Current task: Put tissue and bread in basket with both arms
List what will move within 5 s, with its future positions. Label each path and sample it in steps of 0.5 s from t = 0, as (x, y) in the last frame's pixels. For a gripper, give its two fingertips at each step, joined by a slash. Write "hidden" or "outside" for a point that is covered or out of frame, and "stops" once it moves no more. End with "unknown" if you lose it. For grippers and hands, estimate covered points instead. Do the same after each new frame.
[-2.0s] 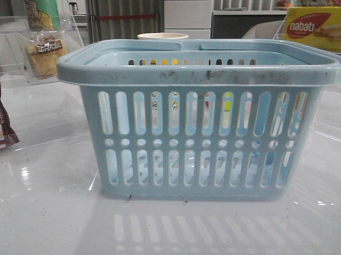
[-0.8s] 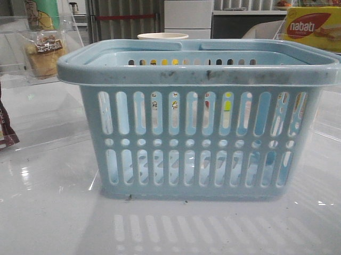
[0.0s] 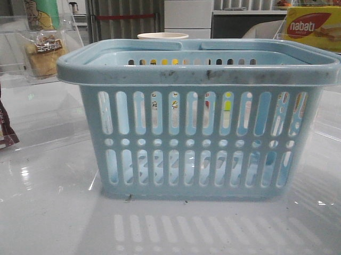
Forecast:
black tissue pack: hidden hidden hidden hidden hidden hidden (335, 2) (248, 15) (239, 102) (249, 167) (251, 171)
right gripper: outside outside outside outside outside outside outside (226, 6)/(248, 11) (214, 15)/(247, 19) (205, 21)/(247, 25) outside

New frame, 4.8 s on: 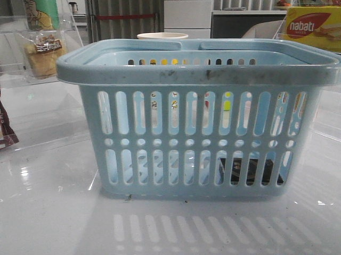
bread in clear wrapper: (45, 55) (45, 55) (45, 55) (44, 55) (43, 52) (40, 35) (103, 61) (164, 88) (165, 122) stops
left gripper: outside outside outside (32, 41)/(3, 41) (50, 53)/(15, 54) (31, 33)/(13, 31) (102, 40)/(79, 37) (171, 46)/(144, 41) outside outside outside

